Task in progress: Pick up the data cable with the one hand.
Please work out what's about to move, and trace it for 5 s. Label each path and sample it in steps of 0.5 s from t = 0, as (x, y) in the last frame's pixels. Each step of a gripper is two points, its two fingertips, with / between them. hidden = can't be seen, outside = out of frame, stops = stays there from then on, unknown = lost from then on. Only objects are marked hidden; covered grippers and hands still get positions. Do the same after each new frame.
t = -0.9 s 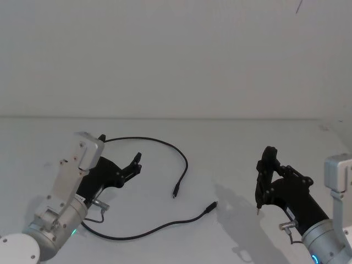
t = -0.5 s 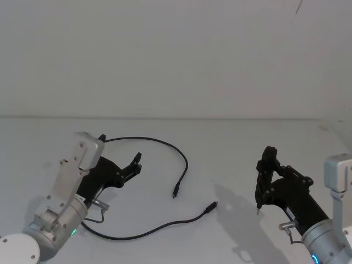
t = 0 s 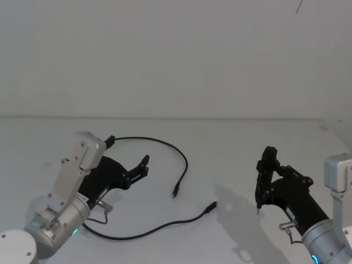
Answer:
black data cable: (135, 186) (135, 186) (135, 186) (135, 186) (135, 186) (135, 186) (135, 186) (136, 185) (137, 184) (139, 180) (139, 179)
robot's left gripper: (113, 135)/(147, 155) (132, 146)/(162, 168) (150, 172)/(174, 197) (160, 197)/(179, 224) (163, 200)/(181, 228) (164, 208)/(180, 237) (167, 214)/(177, 234) (171, 223)/(174, 228) (174, 222)/(175, 224) (176, 207)/(177, 209) (174, 204)/(175, 206)

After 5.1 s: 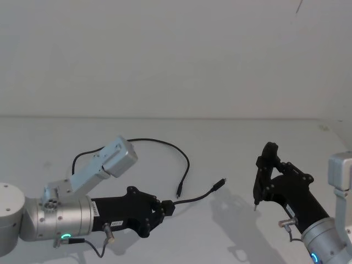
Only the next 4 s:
black tester screwdriver: (261, 177) (250, 165) (241, 153) (237, 140) (238, 136) (237, 135) (233, 139) (231, 143) (233, 145)
robot's right gripper: (261, 160)/(271, 158) (251, 147)/(262, 145) (242, 135)/(252, 133) (239, 121)/(250, 120) (239, 117)/(250, 116) (237, 120)/(248, 118) (233, 122)/(244, 120) (230, 127)/(241, 124) (232, 127)/(243, 125)

